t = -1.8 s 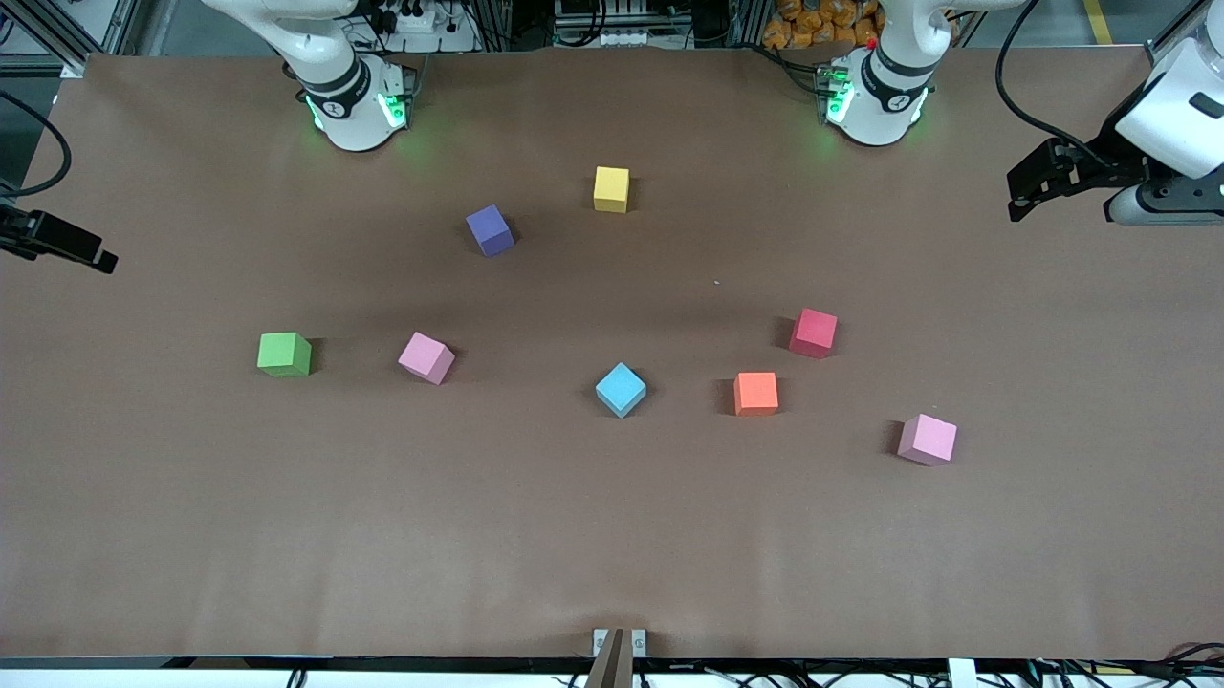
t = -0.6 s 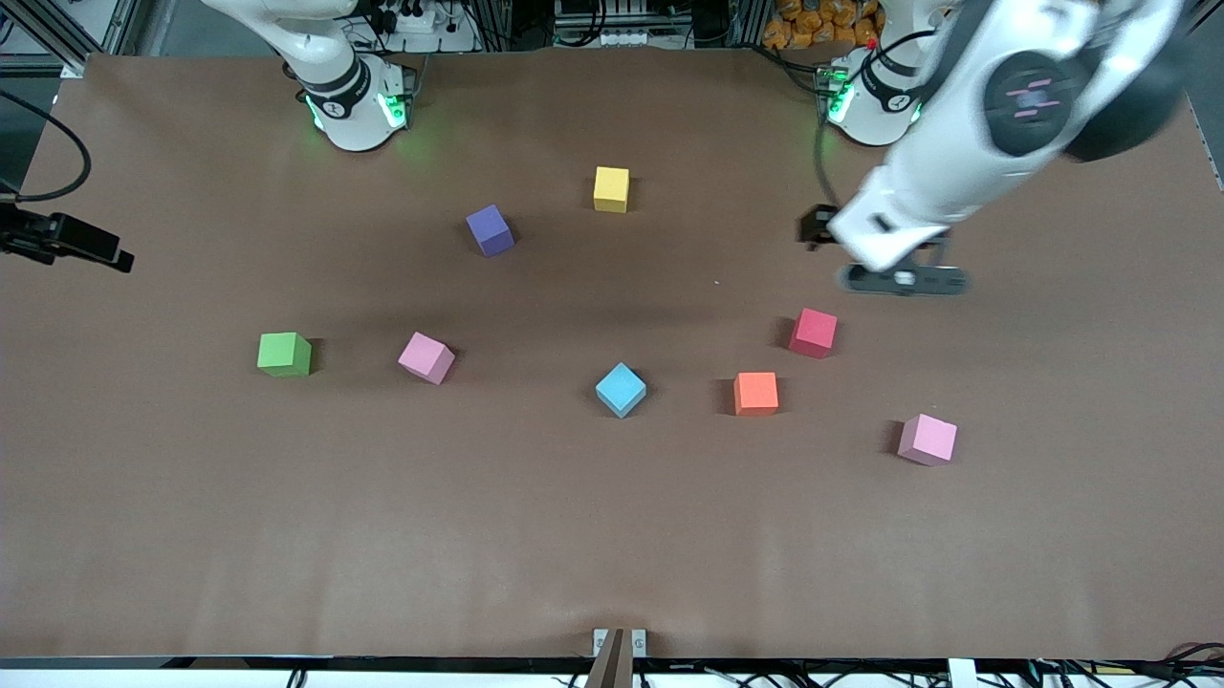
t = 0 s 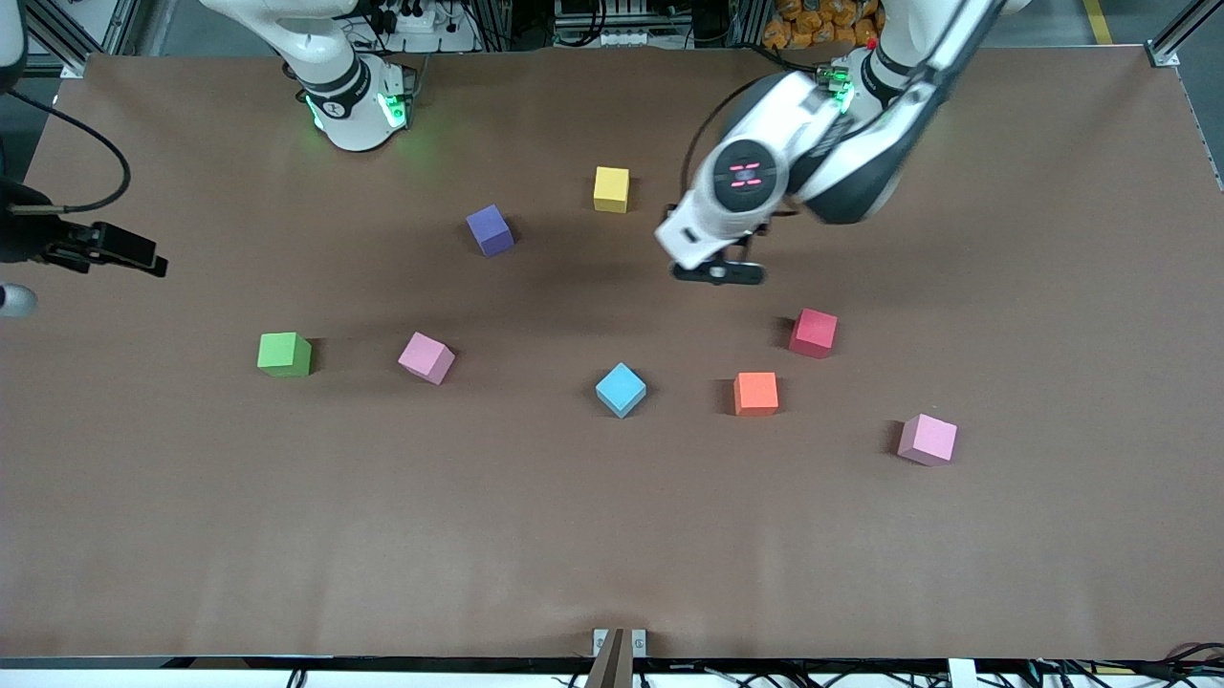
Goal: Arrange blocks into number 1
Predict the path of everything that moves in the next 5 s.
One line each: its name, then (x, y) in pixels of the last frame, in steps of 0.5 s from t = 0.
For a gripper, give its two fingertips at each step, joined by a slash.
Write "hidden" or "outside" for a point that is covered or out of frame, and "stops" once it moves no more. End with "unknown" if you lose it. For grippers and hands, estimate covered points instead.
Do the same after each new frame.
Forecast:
yellow block: (610, 189) hidden hidden hidden (610, 191) (605, 212) (594, 238) (584, 245) (578, 247) (578, 247) hidden
robot's left gripper: (679, 228)/(735, 231) (614, 206)/(663, 208) (595, 195)/(642, 196) (582, 190)/(627, 189) (582, 181)/(625, 182) (592, 194)/(620, 196) (576, 242)/(604, 244) (566, 240)/(594, 242) (564, 239)/(591, 241) (562, 239)/(593, 241) (551, 241)/(597, 244)
robot's right gripper: (94, 266)/(164, 269) (150, 275)/(216, 275) (187, 261)/(248, 260) (194, 262)/(254, 261) (196, 262)/(255, 262) (203, 264)/(257, 264) (218, 274)/(275, 271) (220, 283)/(278, 281) (279, 315)/(331, 326) (370, 342)/(411, 367) (398, 354)/(439, 378)

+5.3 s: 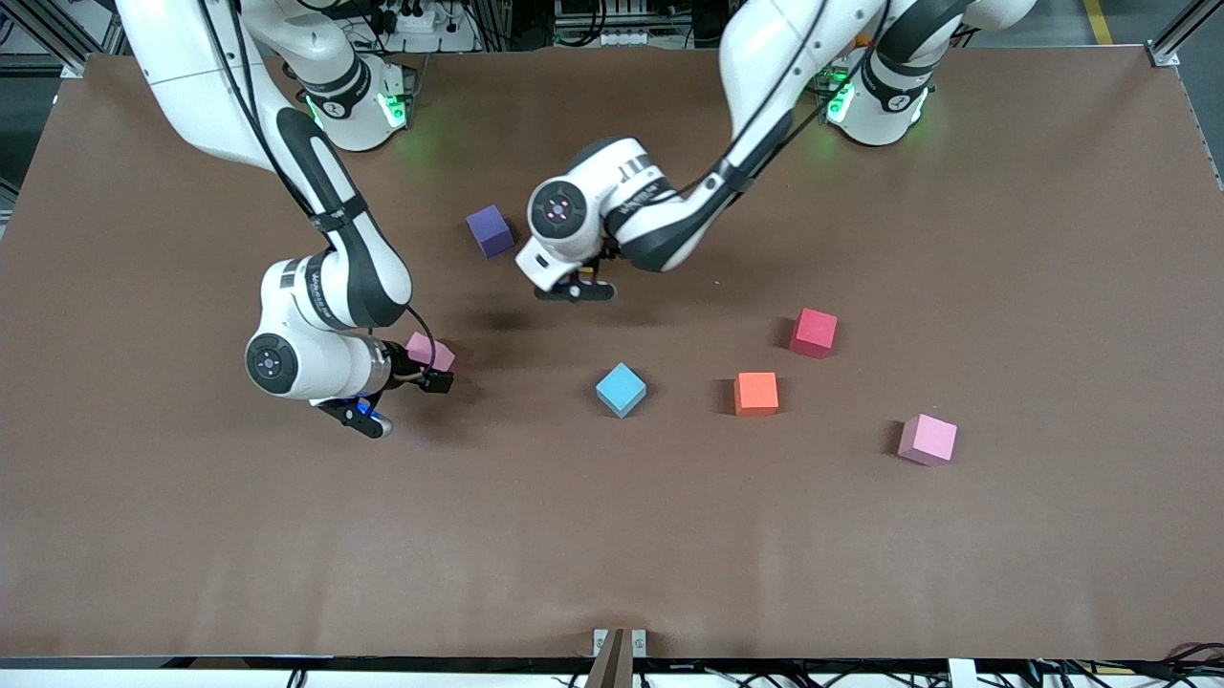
pink block: (426, 357) (425, 357) (430, 357) (430, 357) (432, 357) (459, 346) (533, 316) (567, 297) (571, 290) (570, 283) (570, 279)
robot's left gripper: (560, 257)/(609, 257) (618, 353)/(665, 330) (683, 392)/(723, 357) (740, 403)/(774, 363) (739, 397)/(787, 374) (732, 400)/(781, 386) (732, 404)/(782, 394) (730, 401)/(780, 394) (733, 397)/(765, 391) stops
robot's right gripper: (406, 355)/(448, 376) (401, 357)/(442, 376) (389, 354)/(432, 372) (393, 349)/(436, 366) (401, 350)/(440, 366) (434, 352)/(463, 359) (523, 312)/(552, 316) (556, 292)/(585, 295) (556, 288)/(584, 290) (556, 280)/(585, 282) (545, 277)/(592, 280)

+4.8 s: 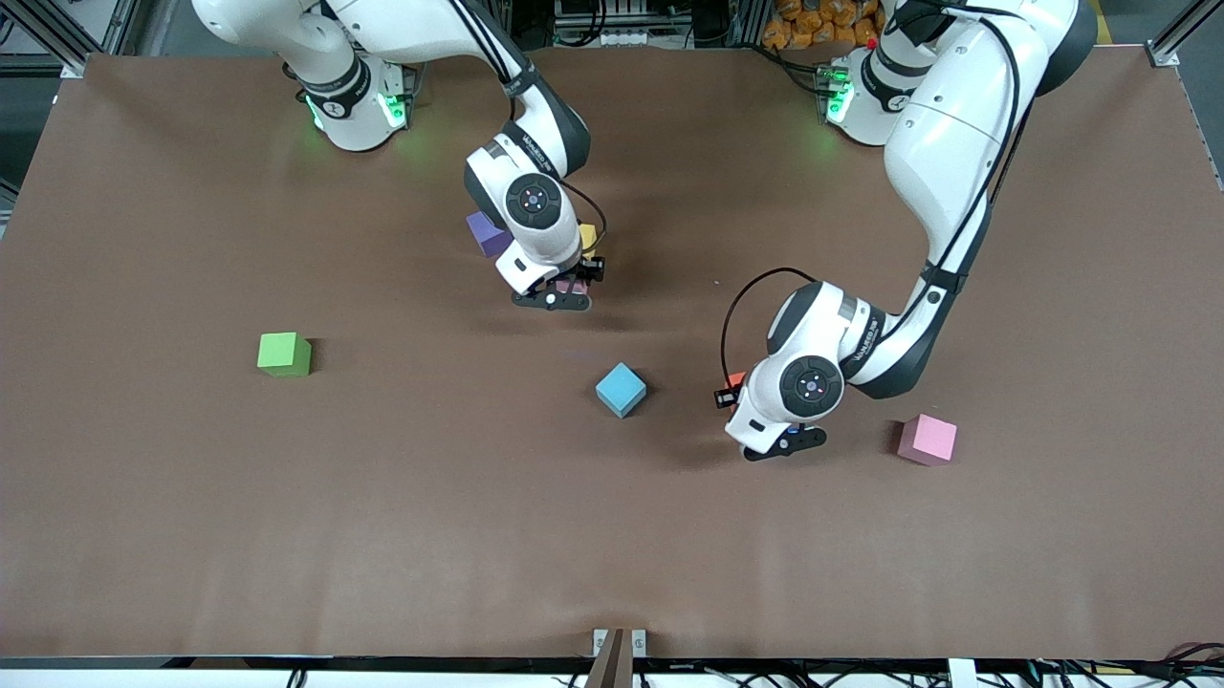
orange block: (748, 394) (743, 390) (705, 338) (659, 275) (601, 201) (585, 193) (584, 203) (583, 215) stops
robot's left gripper: (731, 397)/(762, 389) (728, 396)/(759, 387) (688, 347)/(720, 340) (625, 264)/(657, 259) (583, 194)/(613, 194) (569, 182)/(598, 184) (566, 190)/(595, 193) (568, 205)/(597, 207) (565, 213)/(593, 215) (566, 219)/(595, 221) (550, 221)/(597, 222)
robot's right gripper: (551, 278)/(586, 280) (531, 281)/(581, 284) (427, 297)/(482, 292) (304, 338)/(358, 328) (218, 370)/(274, 366) (207, 384)/(260, 378) (238, 383)/(286, 378) (250, 378)/(297, 370) (255, 371)/(300, 363) (264, 355)/(294, 350) (269, 378)/(300, 372)

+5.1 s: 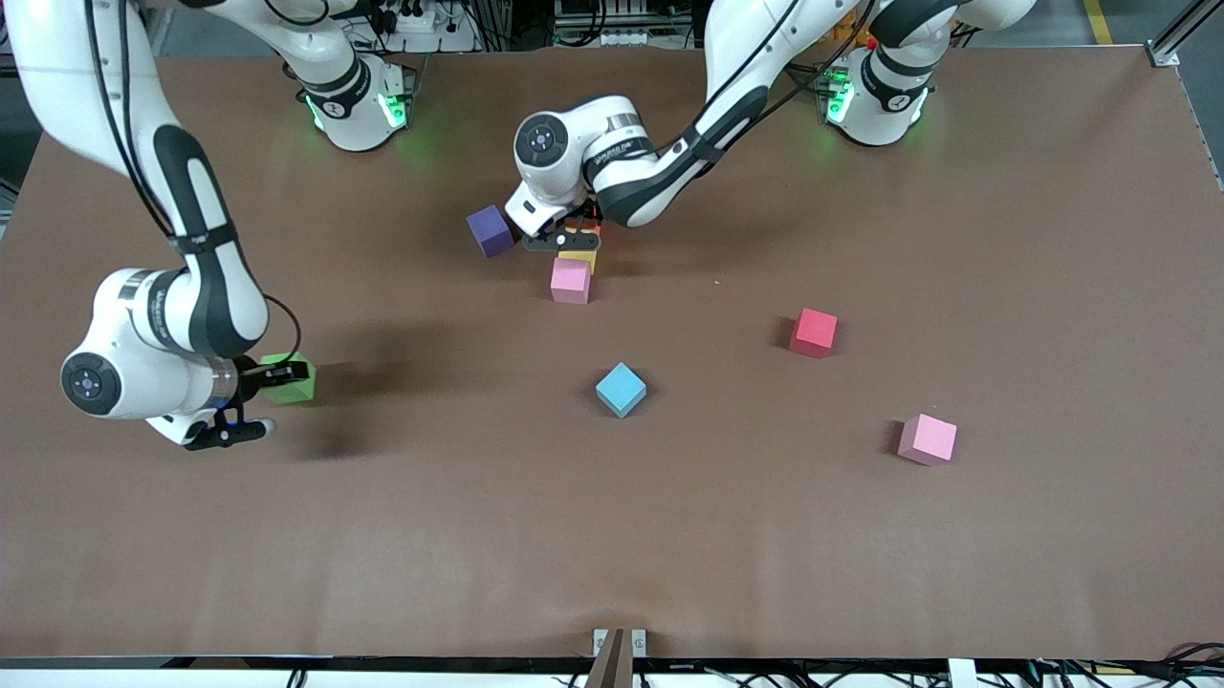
green block: (289, 378) (383, 371) (472, 356) (538, 326) (554, 321) (569, 315) stops
red block: (813, 333) (813, 333) (813, 333) hidden (813, 333) (813, 333) (813, 333) (810, 330) (788, 311) hidden hidden
robot's left gripper: (549, 221)/(596, 221) (604, 280)/(655, 268) (718, 331)/(771, 321) (755, 328)/(807, 330) (781, 334)/(833, 339) (783, 333)/(834, 339) (785, 333)/(835, 340) (796, 332)/(831, 337) (783, 320)/(815, 325) (697, 264)/(729, 266) (607, 161)/(636, 164)
robot's right gripper: (274, 380)/(305, 374) (353, 376)/(383, 372) (470, 348)/(501, 346) (524, 319)/(554, 319) (538, 314)/(568, 316) (553, 306)/(583, 308) (545, 301)/(592, 304) (440, 327)/(494, 324) (318, 355)/(382, 337) (185, 347)/(264, 342) (52, 302)/(131, 312)

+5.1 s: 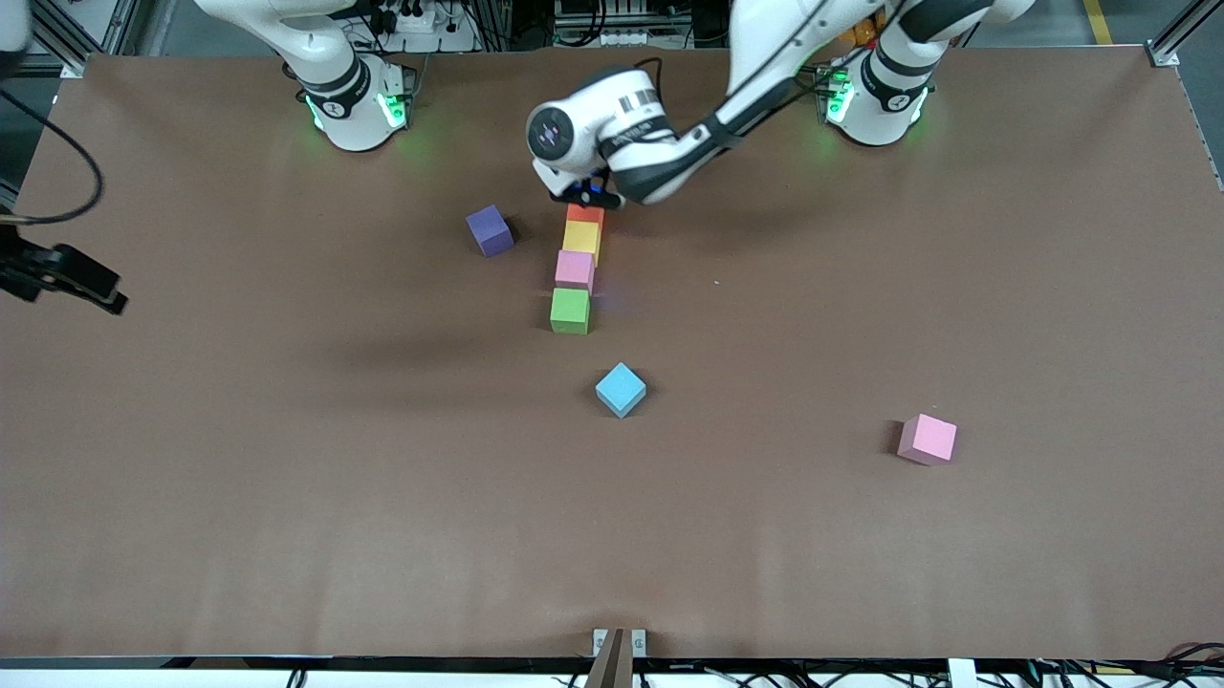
robot's left gripper: (602, 154)/(631, 157) (586, 144)/(614, 148) (580, 159)/(608, 160) (573, 171)/(601, 171) (573, 176)/(601, 175) (575, 182)/(604, 181) (573, 184)/(602, 182) (575, 189)/(604, 187) (575, 192)/(604, 189) (562, 189)/(607, 186) (559, 211)/(607, 204)
robot's right gripper: (42, 295)/(121, 307) (31, 281)/(106, 293) stops

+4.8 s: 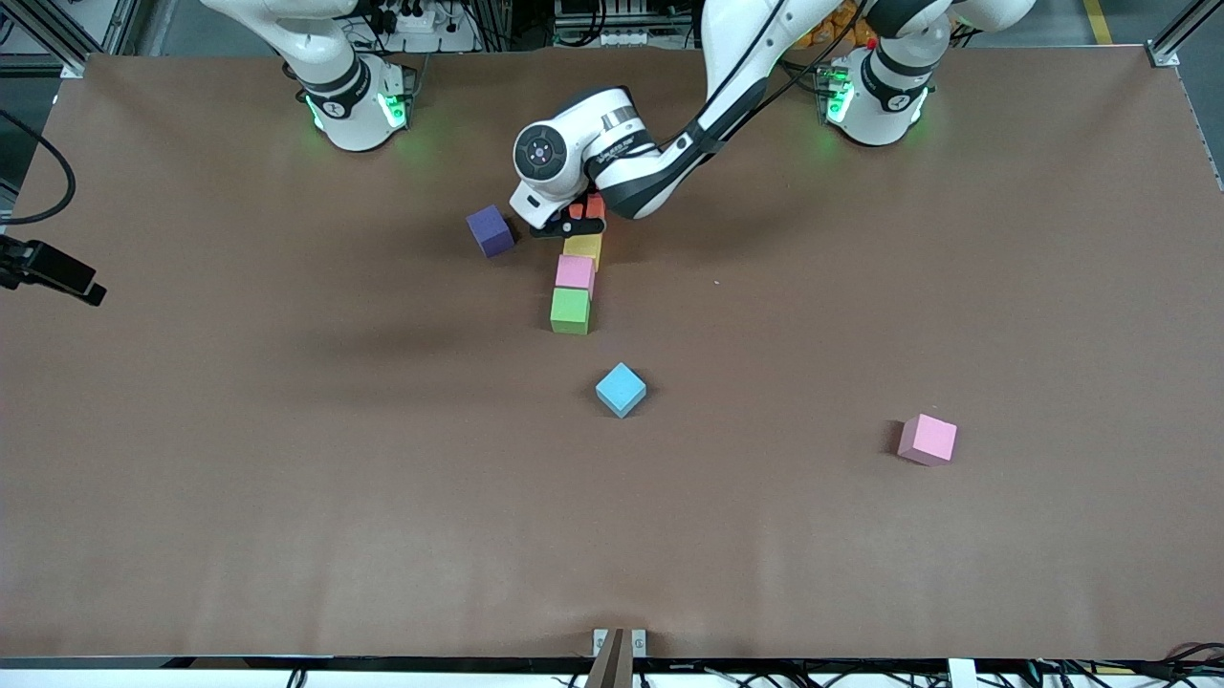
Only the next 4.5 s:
robot's left gripper: (553, 193)/(599, 189) (604, 275)/(656, 261) (731, 373)/(786, 354) (828, 387)/(887, 369) (894, 359)/(958, 349) (920, 320)/(988, 310) (959, 288)/(1030, 282) (1004, 275)/(1084, 270) (1022, 236)/(1110, 237) (1028, 230)/(1117, 232)
robot's right gripper: (22, 283)/(98, 298) (31, 284)/(106, 299) (32, 285)/(108, 299) (39, 283)/(114, 297) stops

